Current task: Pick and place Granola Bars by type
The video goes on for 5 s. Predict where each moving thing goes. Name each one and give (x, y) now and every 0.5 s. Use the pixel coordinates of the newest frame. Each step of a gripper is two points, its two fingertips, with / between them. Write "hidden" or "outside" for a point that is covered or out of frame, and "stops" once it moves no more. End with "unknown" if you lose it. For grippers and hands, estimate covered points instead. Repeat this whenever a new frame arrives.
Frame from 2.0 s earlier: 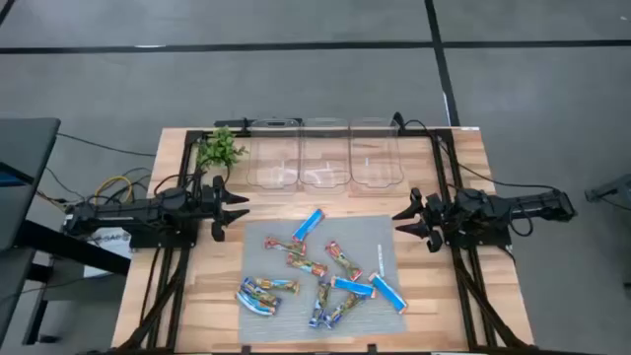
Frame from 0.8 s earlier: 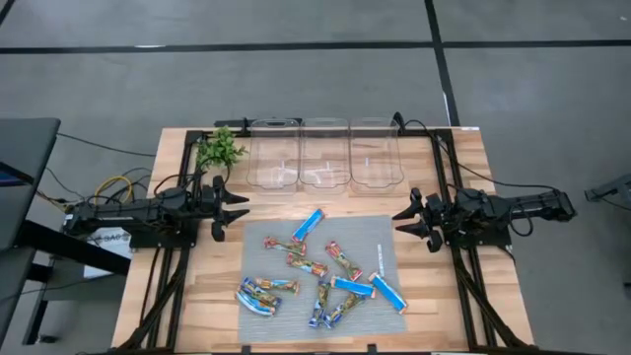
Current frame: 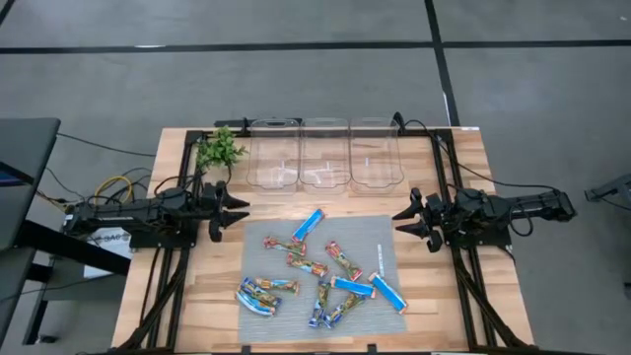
robot's left gripper: (250, 206)/(250, 214) (249, 219)/(246, 220) (251, 206)/(252, 210) (277, 228)/(276, 239) (285, 242)/(281, 253) (285, 236)/(282, 246) (284, 241)/(281, 251) (283, 247)/(282, 249) (288, 246)/(288, 250) (300, 242)/(300, 244) (294, 248)/(293, 252)

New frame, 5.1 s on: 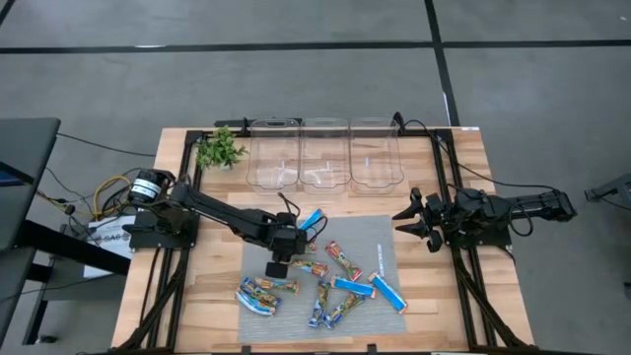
red-ended granola bar: (296, 244) (297, 245) (302, 246) (317, 231) (338, 206) (337, 185) (331, 165) (326, 145) (326, 153) (326, 166) (324, 172)
robot's left gripper: (294, 247)/(293, 253) (293, 247)/(292, 256) (295, 252)/(295, 252) (317, 241)/(317, 241) (342, 204)/(342, 204) (340, 196)/(341, 197) (322, 137)/(323, 138) (321, 135)/(322, 135) (327, 163)/(327, 164) (325, 164)/(328, 171) (327, 158)/(331, 165)

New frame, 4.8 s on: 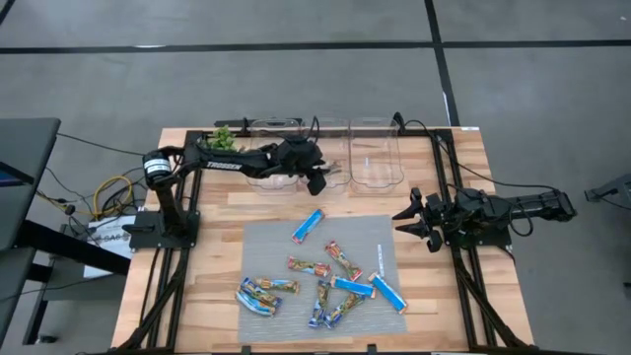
blue-backed granola bar with red ends: (308, 226) (308, 226) (308, 226) (308, 226) (308, 226) (308, 226) (308, 227) (310, 227) (315, 224) (335, 212) (344, 193)
robot's left gripper: (326, 163)/(330, 170) (328, 157)/(331, 165) (323, 191)/(323, 201) (309, 203)/(312, 212) (291, 220)/(297, 227) (298, 223)/(303, 229) (304, 225)/(309, 232) (304, 227)/(307, 233) (307, 228)/(309, 231) (335, 216)/(336, 218) (344, 206)/(344, 209)

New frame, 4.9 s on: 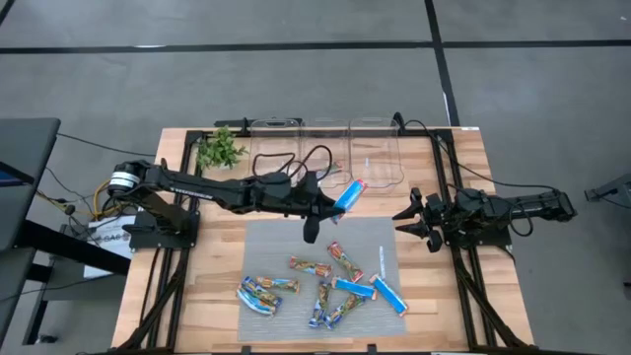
blue-backed granola bar with red ends: (347, 200) (334, 166) (323, 144) (322, 152) (328, 173) (330, 177) stops
robot's left gripper: (344, 206)/(344, 209) (337, 179)/(338, 182) (317, 141)/(318, 142) (319, 159)/(320, 161) (323, 165)/(324, 170) (326, 165)/(329, 175) (331, 203)/(330, 213) (319, 239)/(315, 250) (304, 263)/(301, 274) (307, 258)/(304, 268) (305, 265)/(303, 271)

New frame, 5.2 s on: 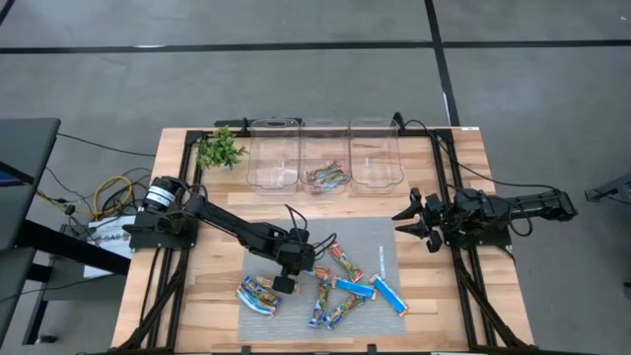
red-ended granola bar: (311, 268) (329, 262) (340, 248) (341, 233) (332, 159) (324, 159) (321, 161) (322, 164) hidden (322, 165) (322, 165)
robot's left gripper: (304, 267)/(304, 268) (333, 257)/(332, 259) (343, 242)/(343, 242) (344, 227)/(344, 227) (339, 153)/(339, 153) (323, 152)/(323, 152) (328, 159)/(328, 159) (328, 158)/(330, 164) (345, 163)/(347, 171) (349, 236)/(345, 244) (346, 241)/(343, 249)

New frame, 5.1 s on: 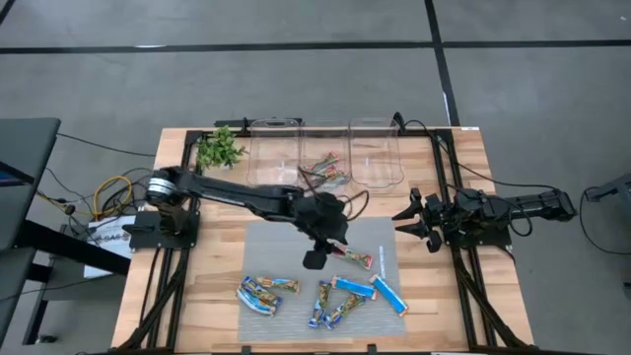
red-ended granola bar: (351, 255) (351, 255) (351, 256) (351, 257) (353, 256) (362, 251) (367, 241) (354, 206) (340, 172) (331, 153) (326, 160)
robot's left gripper: (347, 244)/(345, 252) (348, 239)/(347, 247) (345, 242)/(342, 256) (347, 245)/(342, 259) (344, 248)/(341, 257) (345, 249)/(344, 254) (359, 237)/(358, 240) (341, 192)/(342, 195) (320, 157)/(321, 160) (319, 161)/(319, 164) (318, 169)/(318, 174)

